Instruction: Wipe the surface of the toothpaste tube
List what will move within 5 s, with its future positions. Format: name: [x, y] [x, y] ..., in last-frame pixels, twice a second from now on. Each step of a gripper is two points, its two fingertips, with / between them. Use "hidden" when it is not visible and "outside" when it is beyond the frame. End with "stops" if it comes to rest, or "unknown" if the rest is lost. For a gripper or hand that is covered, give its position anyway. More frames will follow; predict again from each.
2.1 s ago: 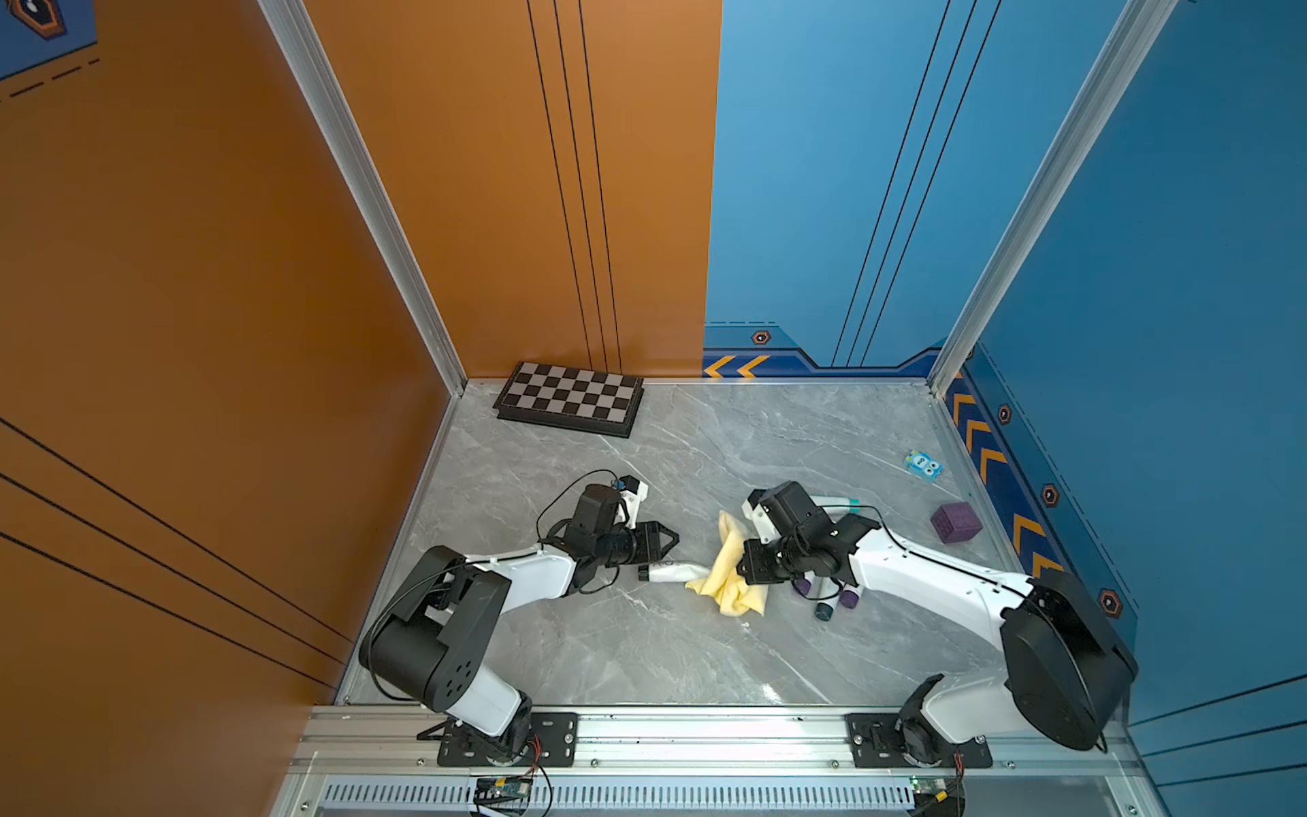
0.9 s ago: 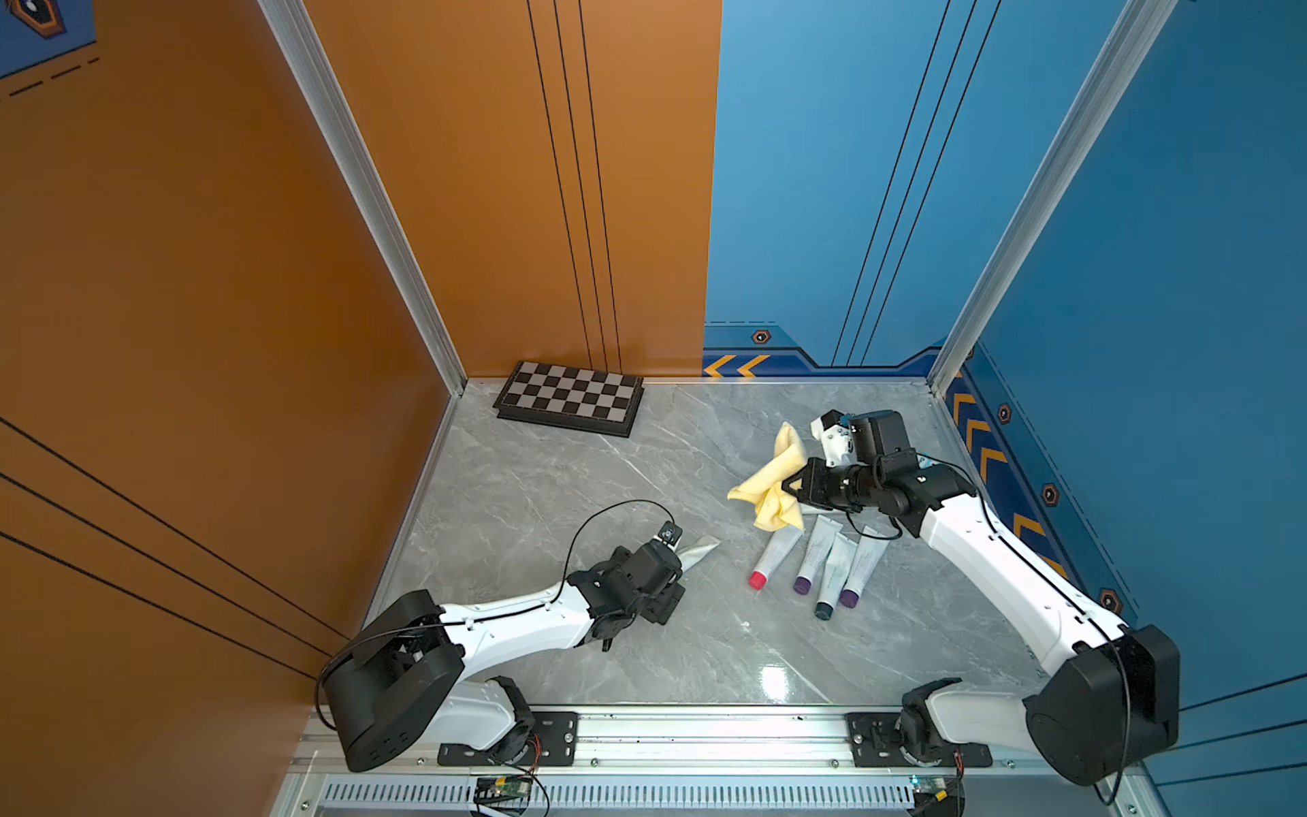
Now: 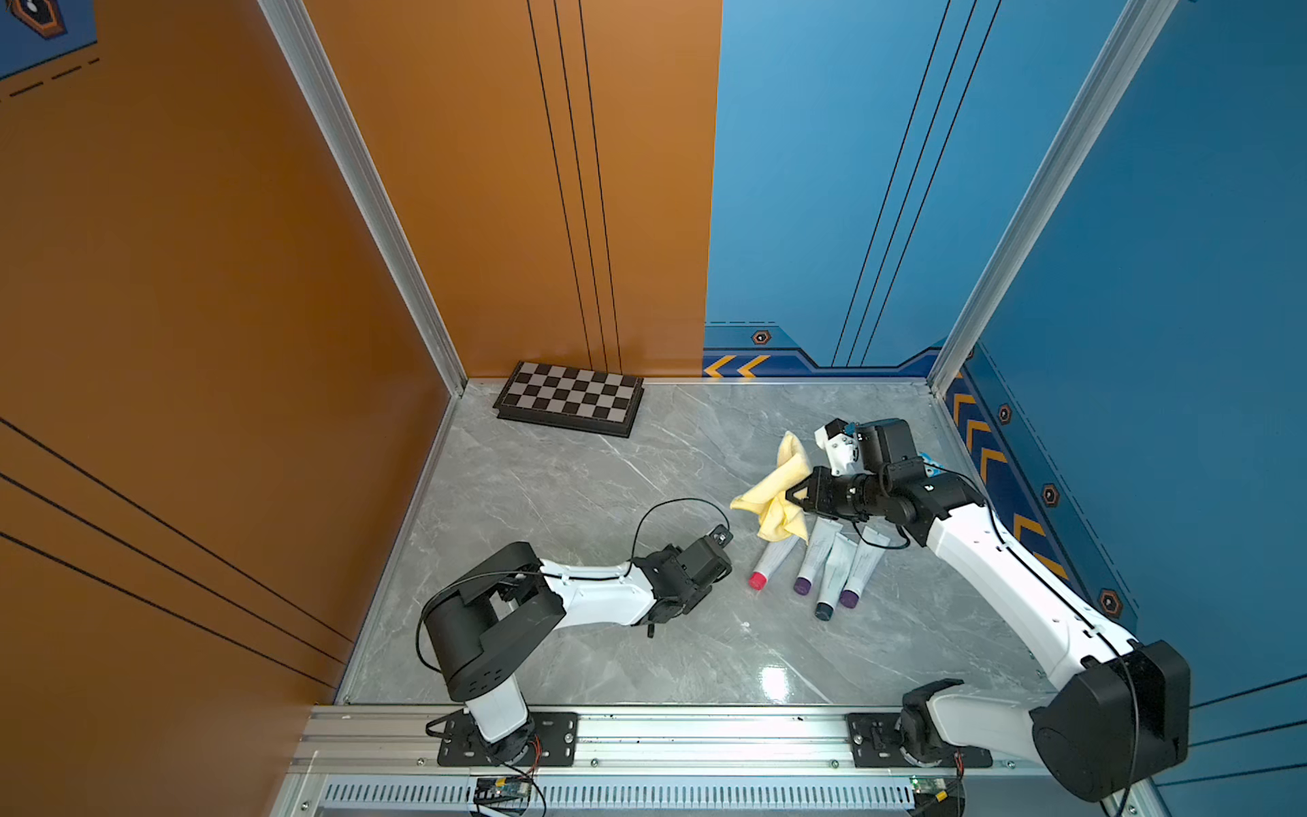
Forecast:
yellow cloth: [776, 490] [776, 490] [775, 490] [774, 490] [774, 490] [775, 490] [778, 490] [780, 490] [785, 487] [823, 482] [832, 481]
white toothpaste tube with black cap: [692, 562] [678, 564] [714, 592] [721, 598] [721, 596] [726, 594] [725, 588] [703, 567] [743, 617] stops
robot's left gripper: [679, 560]/[690, 572] [673, 566]/[683, 573] [714, 586]/[725, 591] [679, 557]/[698, 565] [686, 588]/[707, 615] [698, 594]/[710, 621] [707, 604]/[708, 605] [692, 573]/[695, 575] [695, 593]/[697, 594] [727, 582]/[752, 600] [731, 598]/[758, 621]
robot's right gripper: [788, 494]/[789, 494] [789, 493]/[790, 494] [788, 494]/[789, 494] [787, 494]/[788, 494] [787, 494]/[788, 494] [788, 495]/[789, 496] [791, 495]/[792, 495] [793, 494]/[793, 494] [794, 492]/[795, 492] [837, 483]/[838, 483] [843, 487]/[844, 487]

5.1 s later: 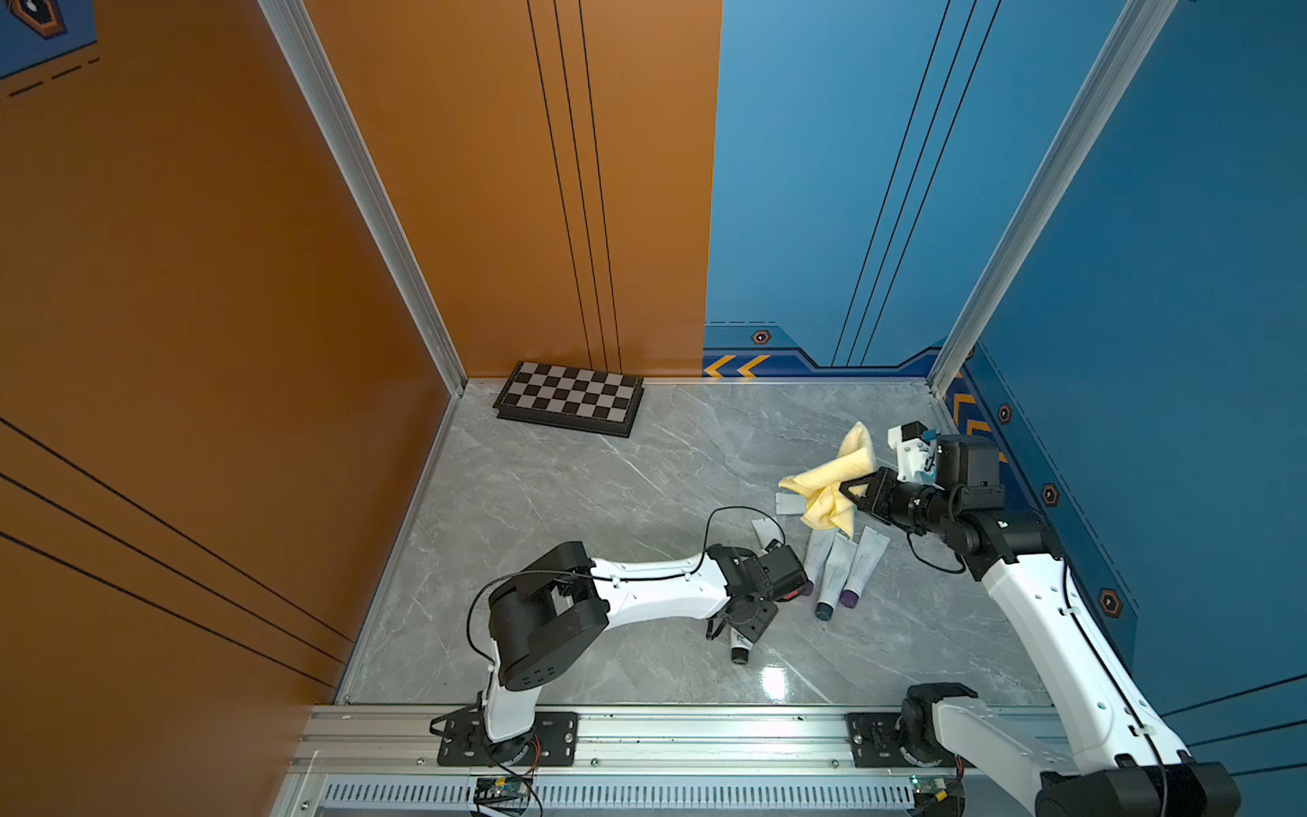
robot's left gripper: [729, 598]/[757, 620] [726, 608]/[746, 625] [718, 614]/[735, 628] [714, 581]/[728, 582] [703, 583]/[724, 587] [718, 614]/[739, 624] [737, 617]/[756, 631] [739, 619]/[741, 620] [682, 595]/[684, 597] [716, 618]/[717, 620] [738, 634]/[747, 659]

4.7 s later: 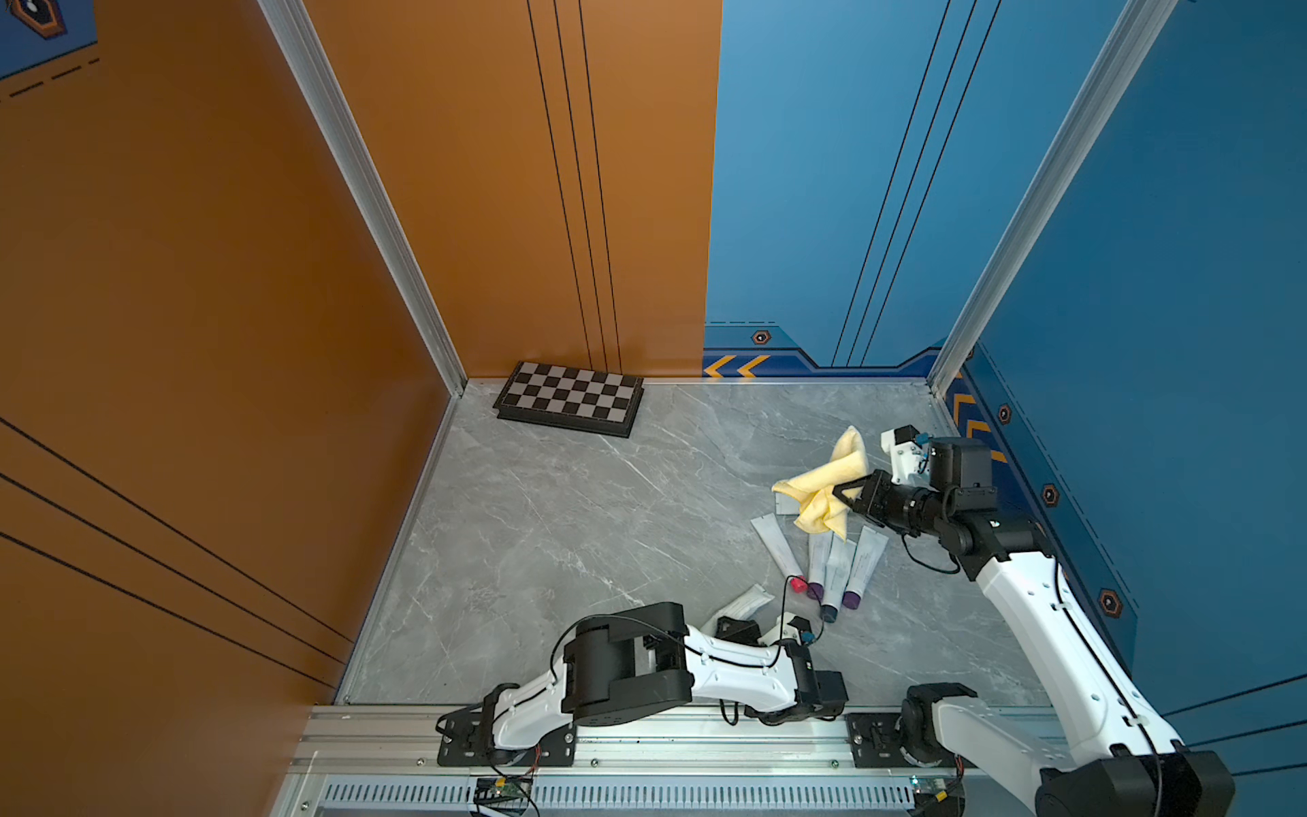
yellow cloth: [823, 486] [821, 486] [801, 498] [784, 528] [770, 557] [758, 578] [748, 585] [750, 577] [749, 573] [761, 580] [770, 587]
robot's left gripper: [723, 621]/[727, 634] [731, 643]/[744, 670] [675, 616]/[705, 649] [701, 624]/[725, 654] [713, 618]/[723, 629] [719, 616]/[729, 627] [719, 613]/[729, 623] [720, 612]/[731, 623] [720, 613]/[730, 624] [722, 614]/[732, 625] [722, 609]/[740, 629]
robot's right gripper: [836, 490]/[837, 490] [834, 490]/[835, 490] [814, 501]/[815, 502] [791, 531]/[791, 531] [780, 558]/[780, 558] [762, 588]/[763, 588] [732, 599]/[733, 599] [762, 573]/[763, 573] [740, 586]/[741, 586] [766, 592]/[767, 592] [771, 600]/[772, 600]

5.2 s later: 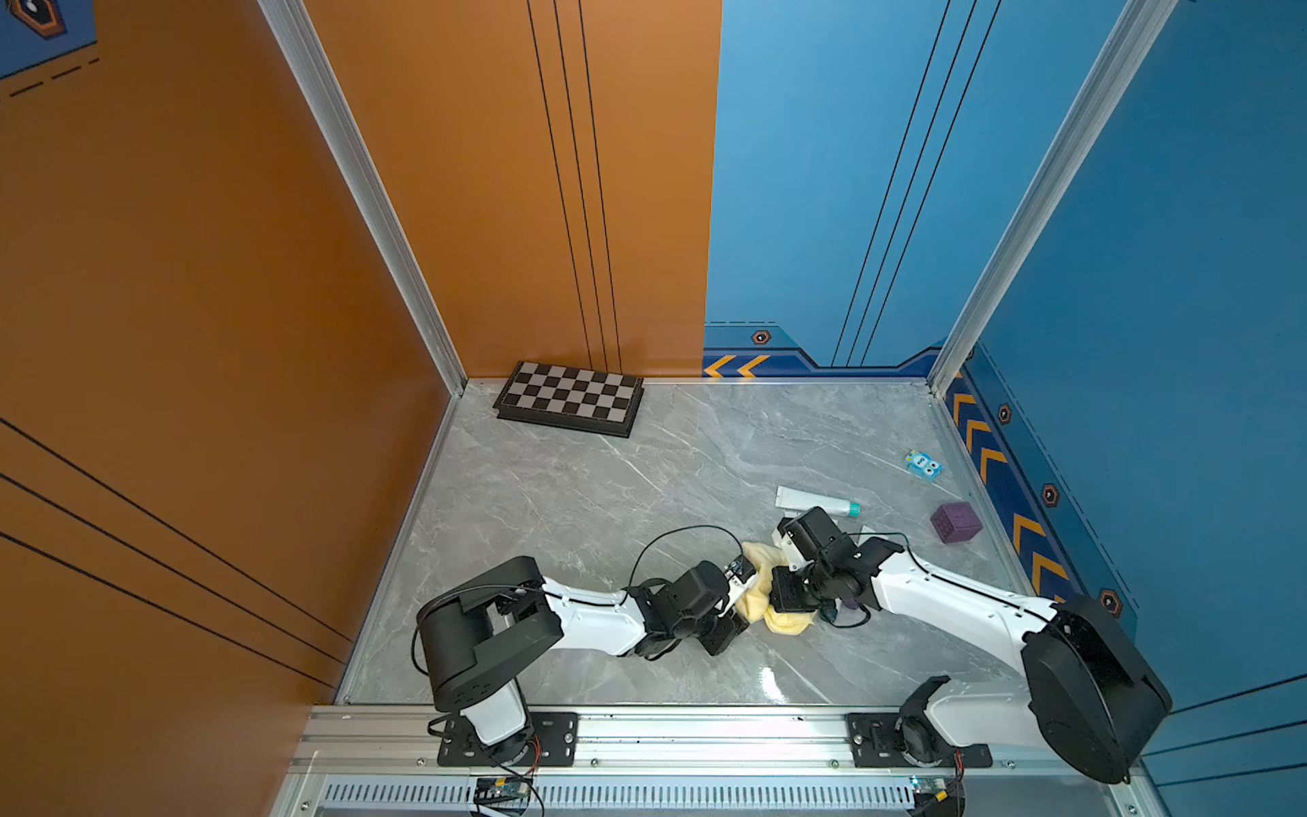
robot's left gripper: [729, 608]/[746, 628] [740, 615]/[757, 638] [743, 624]/[746, 627] [739, 621]/[744, 625] [740, 621]/[744, 625] [725, 616]/[743, 637] [692, 622]/[713, 644] [695, 617]/[716, 639] [708, 624]/[717, 635] stops
robot's right gripper: [772, 600]/[773, 600] [783, 595]/[784, 596] [775, 591]/[776, 591] [751, 593]/[752, 593] [775, 585]/[776, 584] [795, 593]/[796, 593] [758, 601]/[759, 601] [740, 607]/[741, 607] [747, 602]/[748, 601] [734, 610]/[735, 610] [755, 592]/[756, 592]

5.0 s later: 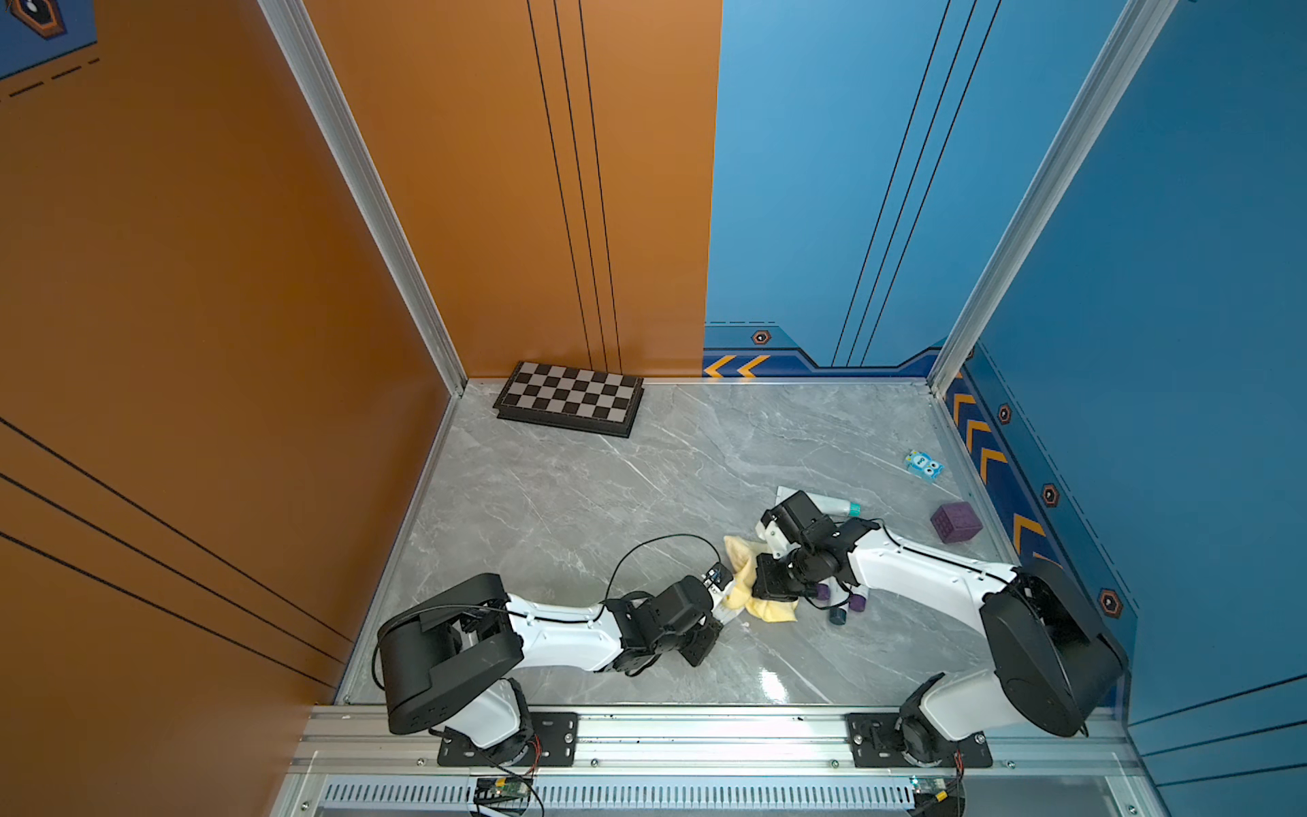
yellow cloth: [756, 584] [754, 576] [743, 584] [765, 567] [760, 572] [751, 580] [758, 575] [768, 561] [745, 559] [752, 565] [752, 568]
robot's right gripper: [756, 592]/[756, 592] [740, 585]/[741, 585] [737, 596]/[738, 596] [760, 571]/[761, 571] [749, 584]/[750, 584] [736, 601]/[737, 601] [762, 587]/[763, 587] [770, 555]/[770, 555] [732, 582]/[733, 582] [742, 581]/[743, 581] [755, 586]/[756, 586]

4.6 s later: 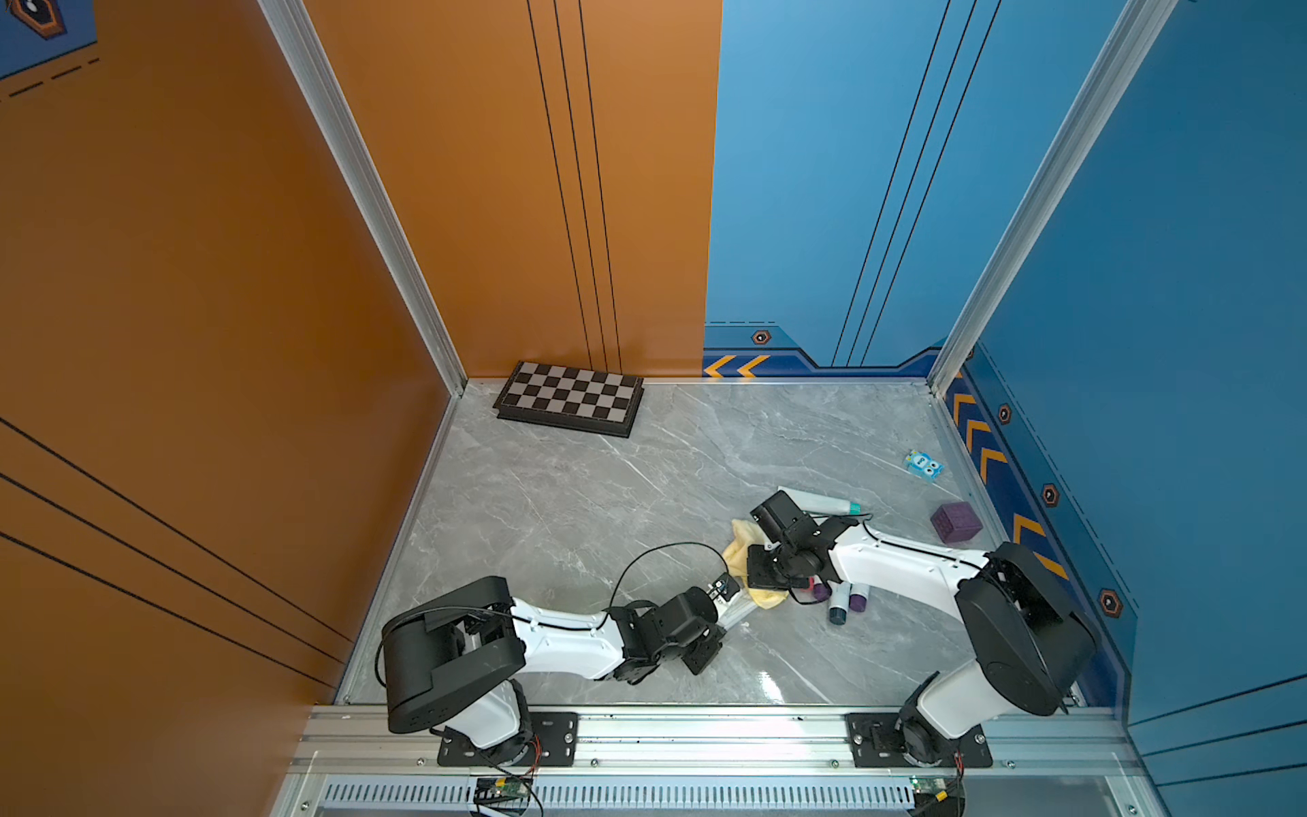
yellow cloth: [754, 566] [752, 568] [751, 570] [746, 576] [735, 589] [745, 580] [738, 581] [747, 579] [766, 570] [790, 540] [804, 528]
white toothpaste tube with black cap: [727, 617] [724, 622] [721, 627] [718, 633] [714, 638] [716, 636] [714, 636] [718, 635] [725, 620] [738, 592] [740, 586]
white tube with dark blue cap: [841, 580] [841, 580] [841, 580] [841, 580] [841, 580] [841, 580] [841, 580] [841, 580] [854, 580] [874, 580] [874, 580]
white tube with purple cap: [864, 570] [864, 570] [864, 570] [864, 570] [864, 570] [864, 570] [864, 570] [864, 570] [875, 571] [892, 574] [892, 574]
robot's left gripper: [712, 622]/[721, 634] [713, 623]/[722, 635] [712, 625]/[722, 636] [706, 629]/[716, 641] [709, 628]/[719, 639] [709, 628]/[719, 639] [708, 628]/[719, 639] [709, 627]/[719, 639] [707, 622]/[717, 634] [711, 610]/[721, 621] [686, 582]/[725, 621]
robot's right gripper: [756, 578]/[757, 578] [746, 592]/[747, 592] [751, 595]/[752, 595] [743, 594]/[744, 595] [739, 606]/[740, 606] [737, 604]/[738, 604] [753, 591]/[754, 591] [733, 612]/[734, 612] [793, 589]/[794, 589] [794, 520]/[795, 520] [778, 506]/[822, 522]

